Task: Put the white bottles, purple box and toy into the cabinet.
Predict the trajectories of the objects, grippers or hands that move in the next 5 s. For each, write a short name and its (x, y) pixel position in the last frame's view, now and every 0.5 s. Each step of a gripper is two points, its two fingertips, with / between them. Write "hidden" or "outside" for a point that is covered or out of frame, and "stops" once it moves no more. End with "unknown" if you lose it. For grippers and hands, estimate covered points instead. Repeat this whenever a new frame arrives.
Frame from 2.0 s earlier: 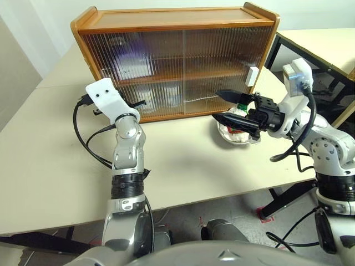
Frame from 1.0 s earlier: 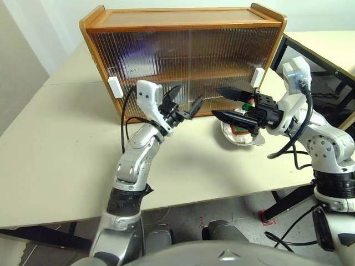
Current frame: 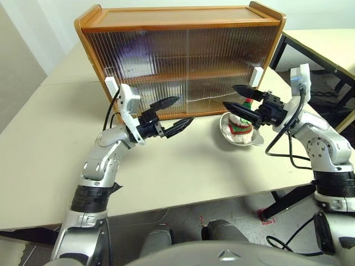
ribbed transparent sliding door with white handle: (225, 69) (223, 69) (222, 69) (220, 69) (219, 69) (209, 69) (193, 70) (178, 71) (157, 72) (153, 72) (152, 72)
left gripper: (180, 98)/(195, 117) (174, 97)/(187, 116) (171, 98)/(186, 116) (170, 97)/(185, 116) (170, 97)/(185, 115) (170, 96)/(185, 115) (170, 96)/(184, 114) (169, 95)/(184, 114) stops
right gripper: (223, 103)/(232, 86) (246, 90)/(248, 88) (261, 82)/(262, 80) (260, 76)/(261, 74) (257, 76)/(259, 74) (247, 76)/(248, 74) (232, 78)/(233, 76) (216, 80)/(217, 78) (195, 80)/(197, 78) (191, 80)/(193, 78) (201, 79)/(203, 77)

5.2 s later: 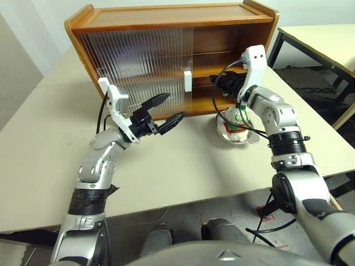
white plush toy with green hat: (236, 121) (236, 121) (236, 122) (237, 122) (237, 122) (237, 122) (237, 122) (238, 122) (238, 116) (237, 100) (239, 72)
right gripper: (209, 78)/(211, 76) (246, 78)/(266, 71) (245, 96)/(263, 89) (241, 114)/(257, 107) (236, 125)/(252, 118) (234, 126)/(249, 120) (231, 128)/(246, 121) (231, 128)/(243, 122) (235, 119)/(242, 116) (236, 102)/(242, 99) (239, 76)/(245, 73)

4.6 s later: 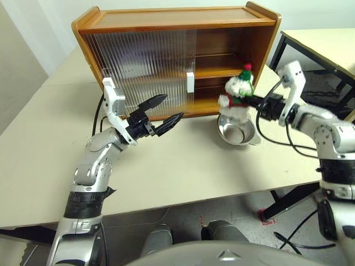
white plush toy with green hat: (237, 96) (239, 66) (233, 54) (223, 52) (220, 51) (219, 52) (217, 54) (216, 57) (217, 55) (221, 55) (221, 55)
left gripper: (168, 95)/(184, 112) (168, 96)/(184, 114) (166, 96)/(183, 114) (165, 97)/(182, 115) (165, 98)/(181, 115) (166, 98)/(182, 115) (168, 99)/(184, 116) (168, 100)/(185, 118) stops
right gripper: (236, 98)/(242, 95) (240, 70)/(246, 68) (234, 58)/(240, 55) (225, 56)/(230, 54) (220, 55)/(229, 52) (220, 57)/(236, 52) (224, 60)/(242, 53) (250, 91)/(257, 89) (263, 121)/(260, 110) (262, 150)/(262, 138) (257, 152)/(260, 139)

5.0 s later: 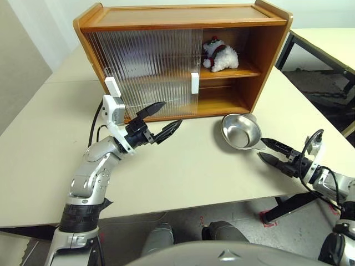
stainless steel bowl with handles: (242, 132) (242, 132) (242, 131) (242, 129) (241, 122) (235, 105) (227, 93) (221, 91) (223, 93) (224, 93) (222, 95)
right gripper: (257, 152)/(260, 139) (257, 150)/(260, 134) (260, 144)/(260, 135) (263, 137)/(262, 134) (262, 130)/(261, 126) (255, 113)/(255, 110) (243, 101)/(243, 97) (233, 100)/(234, 96) (234, 101)/(236, 93) (235, 101)/(239, 84) (237, 107)/(236, 92)

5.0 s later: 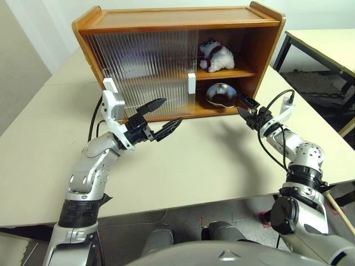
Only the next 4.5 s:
ribbed transparent sliding door with white handle: (157, 74) (157, 74) (155, 74) (155, 73) (158, 72) (172, 72) (200, 71) (221, 70) stops
right gripper: (237, 107)/(236, 92) (218, 109)/(219, 106) (191, 102)/(197, 99) (180, 87)/(183, 85) (185, 78)/(188, 77) (200, 80)/(203, 79) (227, 79)/(230, 78) (248, 78)/(251, 76) (238, 81)/(241, 80) (229, 84)/(232, 83)

